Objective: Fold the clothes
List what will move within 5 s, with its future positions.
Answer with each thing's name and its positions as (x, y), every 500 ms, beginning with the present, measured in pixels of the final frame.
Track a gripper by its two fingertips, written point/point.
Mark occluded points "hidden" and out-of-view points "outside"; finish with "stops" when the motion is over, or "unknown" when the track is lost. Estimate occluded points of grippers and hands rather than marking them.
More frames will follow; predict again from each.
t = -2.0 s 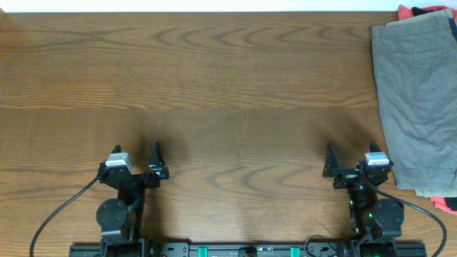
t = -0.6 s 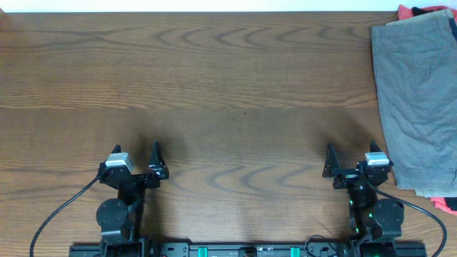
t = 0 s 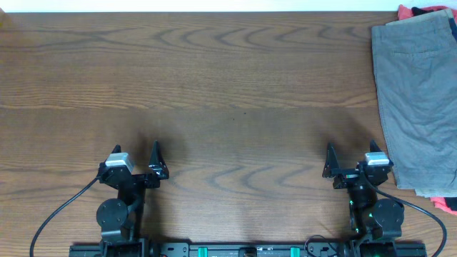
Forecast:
robot's right gripper: (330, 144)/(369, 141) (330, 144)/(369, 141) (330, 144)/(369, 141) (330, 144)/(369, 141) (322, 146)/(360, 140) (299, 164)/(318, 152) (309, 173)/(330, 142) (342, 92)/(387, 87) (355, 45)/(396, 44) (371, 42)/(408, 42) (370, 62)/(399, 61)

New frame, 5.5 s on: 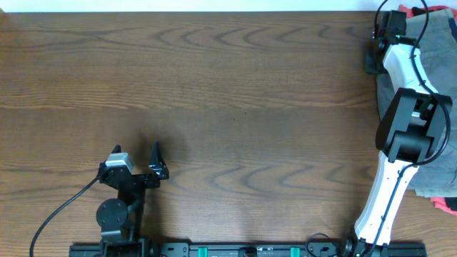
grey shorts: (420, 104) (426, 101) (416, 100) (349, 115) (282, 131) (256, 137) (256, 137) (256, 137) (256, 137) (255, 135) (255, 123)
robot's right gripper: (385, 66)/(385, 66) (401, 54)/(401, 54) (381, 46)/(381, 46) (283, 66)/(283, 66) (196, 127)/(200, 125) (205, 131)/(227, 120) (302, 113)/(338, 113) (363, 109)/(397, 125) (329, 127)/(352, 140) (335, 132)/(335, 132) (328, 103)/(328, 103)

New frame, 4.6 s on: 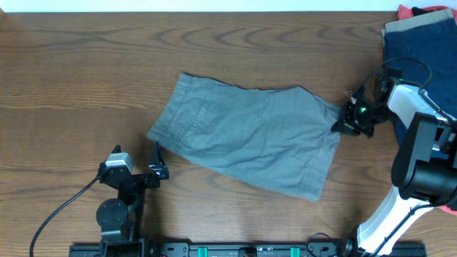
grey shorts: (255, 135) (255, 120) (283, 99) (283, 100) (283, 100) (282, 101) (287, 106) (291, 109) stops
robot's left gripper: (121, 146)/(157, 143) (121, 146)/(157, 143) (121, 146)/(157, 143) (121, 146)/(157, 143) (121, 146)/(157, 143) (121, 146)/(157, 143) (121, 146)/(157, 143) (121, 146)/(157, 143) (121, 146)/(157, 143) (121, 146)/(157, 143) (138, 145)/(169, 145)
robot's right gripper: (334, 128)/(334, 128) (331, 100)/(331, 100) (341, 58)/(360, 65) (337, 82)/(367, 92) (341, 117)/(372, 126) (346, 130)/(347, 131) (352, 142)/(352, 142) (345, 134)/(377, 146) (390, 88)/(422, 107) (412, 85)/(443, 109) (412, 85)/(443, 109)

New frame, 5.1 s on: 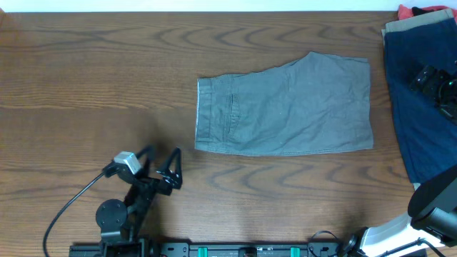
grey shorts: (291, 109) (291, 109) (291, 109) (291, 109) (291, 109) (288, 110) (271, 117) (255, 123) (224, 122) (239, 124) (250, 125)
robot's left gripper: (152, 146)/(179, 150) (174, 150)/(196, 161) (158, 137)/(188, 133) (162, 136)/(191, 126) (167, 123)/(193, 114) (192, 127)/(217, 123) (205, 130)/(207, 130) (171, 147)/(172, 147) (154, 115)/(155, 115) (215, 117)/(216, 117) (256, 124)/(257, 124)

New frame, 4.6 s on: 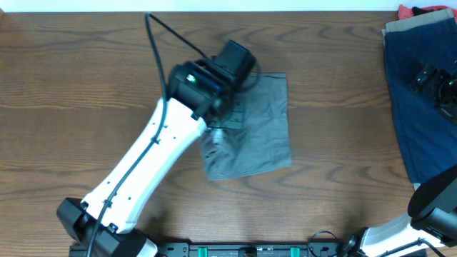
grey shorts: (244, 124) (252, 125) (259, 125) (265, 125) (266, 125) stops
robot's left gripper: (226, 116)/(227, 117) (261, 126)/(262, 126) (284, 127)/(285, 127) (271, 131)/(298, 138) (271, 112)/(305, 119) (277, 103)/(278, 103) (280, 95)/(280, 95) (280, 99)/(281, 99) (286, 95)/(297, 97) (297, 138)/(309, 142) (300, 151)/(312, 155)

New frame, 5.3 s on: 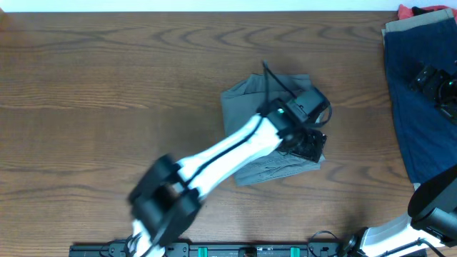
grey shorts: (271, 128) (271, 128) (271, 128) (271, 128) (272, 128) (262, 124) (201, 110) (109, 101) (116, 80) (107, 76) (93, 76)
robot's left gripper: (298, 146)/(321, 155) (211, 120)/(249, 121) (199, 131)/(230, 127) (215, 140)/(241, 136) (234, 142)/(250, 140) (232, 136)/(233, 136) (164, 121)/(164, 120) (88, 141)/(88, 141) (112, 112)/(112, 112) (94, 116)/(94, 115) (83, 115)/(82, 114)

